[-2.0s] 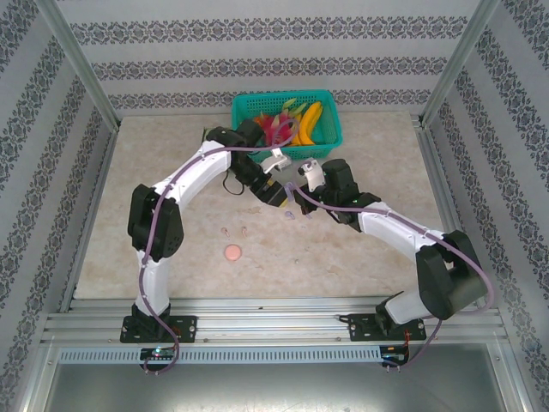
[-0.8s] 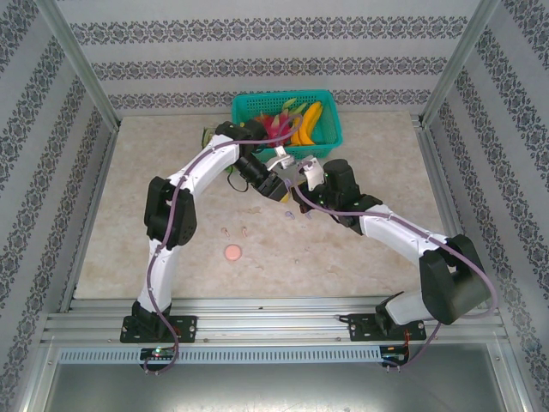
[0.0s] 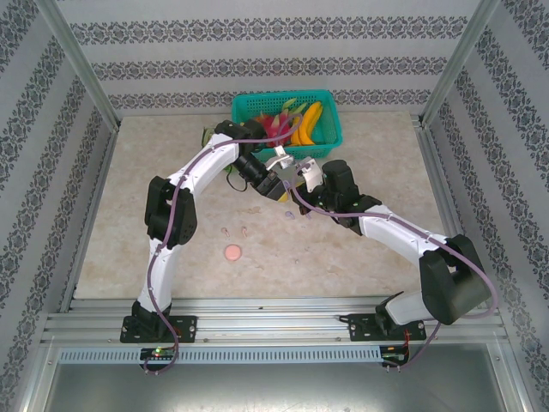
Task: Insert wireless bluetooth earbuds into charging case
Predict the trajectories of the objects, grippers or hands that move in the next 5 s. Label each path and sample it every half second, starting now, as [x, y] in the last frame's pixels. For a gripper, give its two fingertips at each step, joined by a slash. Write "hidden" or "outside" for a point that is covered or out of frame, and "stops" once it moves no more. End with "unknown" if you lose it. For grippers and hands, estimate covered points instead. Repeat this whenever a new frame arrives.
purple charging case: [288, 186] [286, 187] [276, 186] [258, 177] [251, 173] [254, 175] [257, 178] stops
robot's left gripper: [284, 199]/[286, 201] [283, 200]/[285, 201] [278, 194]/[280, 196] [255, 179]/[259, 183] [254, 177]/[259, 181] [262, 179]/[266, 184] stops
robot's right gripper: [291, 188]/[291, 188] [289, 189]/[299, 183] [318, 189]/[333, 187] [322, 204]/[337, 210] [303, 200]/[318, 204] [286, 193]/[301, 194] [281, 205]/[295, 204] [283, 212]/[296, 209] [282, 213]/[293, 210] [277, 218]/[287, 215] [276, 218]/[287, 216]

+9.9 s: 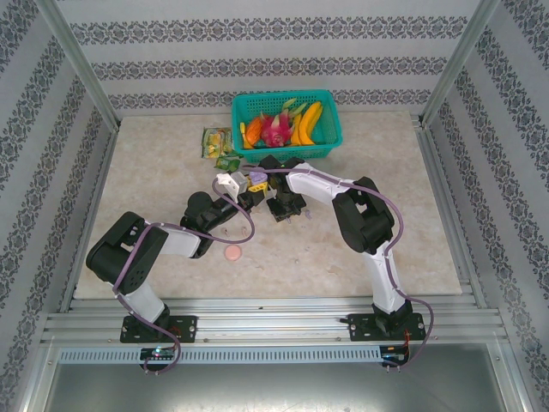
purple charging case: [258, 177] [258, 177] [258, 177] [258, 177] [264, 176] [273, 174] [279, 173] stops
robot's left gripper: [263, 177]/[268, 182] [263, 177]/[268, 182] [264, 177]/[268, 182] [264, 177]/[268, 182] [267, 181]/[271, 186] [279, 178]/[282, 183] [286, 174]/[289, 179] stops
robot's right gripper: [281, 217]/[288, 214] [282, 217]/[287, 215] [286, 219]/[290, 217] [293, 214]/[296, 213] [300, 181]/[304, 181] [298, 158]/[303, 157] [282, 162]/[286, 160] [278, 163]/[283, 161] [281, 168]/[286, 166] stops

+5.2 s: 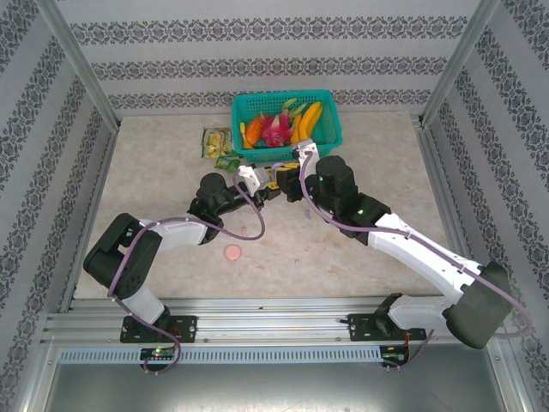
purple charging case: [279, 171] [279, 171] [279, 171] [279, 171] [279, 170] [279, 170] [279, 169] [277, 172] [272, 179] [269, 184] [269, 185]
purple earbud: hidden hidden hidden hidden hidden hidden [282, 171] [281, 174] [276, 181] [273, 187] [273, 188]
robot's left gripper: [284, 173]/[287, 179] [284, 173]/[287, 179] [284, 173]/[288, 179] [284, 173]/[287, 179] [284, 173]/[287, 179] [284, 172]/[287, 178] [285, 170]/[288, 176] [282, 172]/[286, 178] [277, 183]/[280, 188] [274, 187]/[277, 192] [274, 187]/[277, 193]
robot's right gripper: [277, 168]/[281, 166] [276, 167]/[281, 166] [277, 165]/[281, 163] [277, 167]/[281, 166] [275, 170]/[278, 169] [271, 170]/[284, 165] [293, 156]/[308, 154] [325, 170]/[341, 176] [314, 198]/[332, 203] [302, 201]/[321, 202] [302, 207]/[321, 207]

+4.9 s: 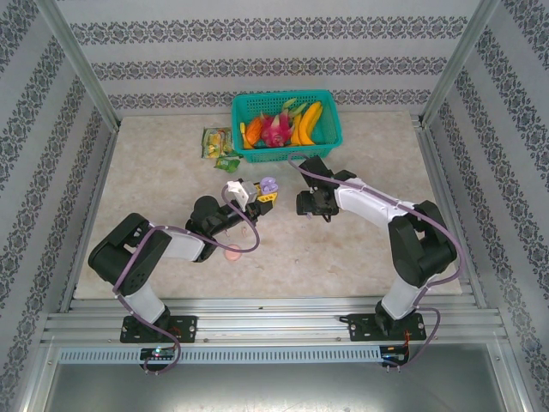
robot's right gripper: [303, 207]/[322, 207] [300, 208]/[317, 207] [297, 211]/[312, 211] [297, 213]/[307, 212] [293, 214]/[302, 214] [292, 215]/[300, 214] [291, 213]/[302, 212] [290, 211]/[306, 209] [286, 210]/[301, 208] stops

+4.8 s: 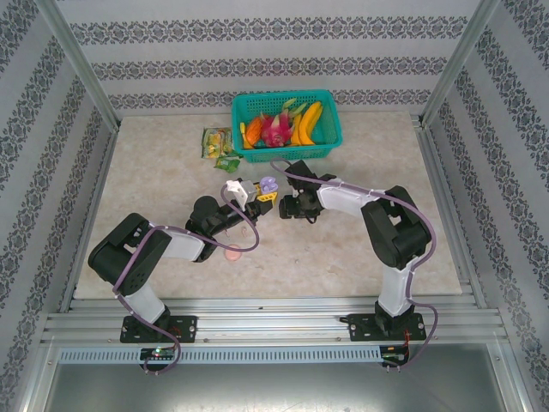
robot's right gripper: [285, 212]/[300, 211] [286, 218]/[302, 217] [289, 215]/[305, 214] [290, 220]/[303, 218] [291, 222]/[302, 220] [292, 221]/[301, 219] [293, 221]/[301, 220] [295, 223]/[303, 221] [296, 222]/[302, 221] [300, 220]/[303, 219] [304, 207]/[308, 207]

